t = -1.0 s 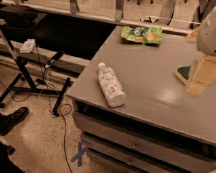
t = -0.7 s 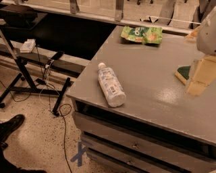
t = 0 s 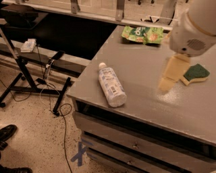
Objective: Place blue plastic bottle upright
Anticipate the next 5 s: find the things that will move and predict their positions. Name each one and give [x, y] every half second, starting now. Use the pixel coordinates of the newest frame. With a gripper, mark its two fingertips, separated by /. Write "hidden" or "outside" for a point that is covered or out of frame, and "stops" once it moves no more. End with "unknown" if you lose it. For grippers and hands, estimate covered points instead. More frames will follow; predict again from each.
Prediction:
clear plastic bottle with blue-white label: [112, 86] [112, 86] [112, 86] [112, 86] [112, 86] [113, 84] [115, 83] [111, 72] [110, 59] [110, 48] [111, 48]
robot gripper with yellow fingers: [162, 93]/[162, 42] [123, 88]/[135, 42] [105, 87]/[126, 47] [98, 88]/[127, 54] [90, 89]/[128, 61] [96, 86]/[125, 67] [102, 83]/[122, 73] [99, 73]/[116, 63] [97, 59]/[108, 50] [99, 50]/[109, 41] [101, 48]/[112, 40]

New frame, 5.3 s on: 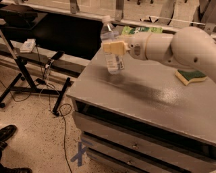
clear plastic bottle with blue-white label: [112, 48] [120, 49] [119, 48] [115, 49] [114, 55] [113, 57] [113, 58] [113, 59] [113, 60] [114, 59] [115, 59]
robot gripper with yellow fingers: [102, 47]/[114, 39] [111, 51]/[123, 40] [111, 52]/[123, 39] [107, 54]/[119, 40] [105, 59]/[118, 46] [105, 61]/[118, 47] [104, 63]/[118, 48] [104, 64]/[118, 49] [104, 66]/[121, 49] [103, 68]/[125, 48] [102, 71]/[130, 47]

